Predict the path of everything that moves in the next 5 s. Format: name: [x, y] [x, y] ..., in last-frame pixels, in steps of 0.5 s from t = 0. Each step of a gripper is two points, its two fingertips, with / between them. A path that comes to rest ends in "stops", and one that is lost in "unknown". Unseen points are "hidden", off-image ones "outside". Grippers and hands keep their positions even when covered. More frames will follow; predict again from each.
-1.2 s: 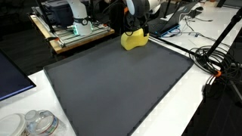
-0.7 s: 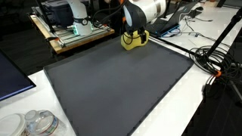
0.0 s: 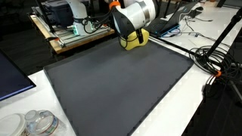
gripper: [140, 43]/[137, 34] [135, 41]/[133, 31] [126, 36]/[126, 26] [118, 28]/[120, 19] [123, 22]/[128, 15] [130, 9]/[134, 6] [132, 9]/[132, 7] [139, 8]/[136, 7] [144, 6]/[141, 5] [142, 11]/[140, 8] [133, 18]/[135, 15]

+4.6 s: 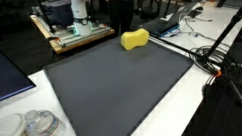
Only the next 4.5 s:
gripper: [139, 13]/[138, 11] [132, 19]/[134, 16] [128, 20]/[133, 17] [141, 10]/[142, 9] [154, 2]/[149, 4] outside/[155, 1] [166, 3]/[153, 5] [153, 18]/[142, 18] [144, 27]/[133, 26] [145, 25]/[134, 24]

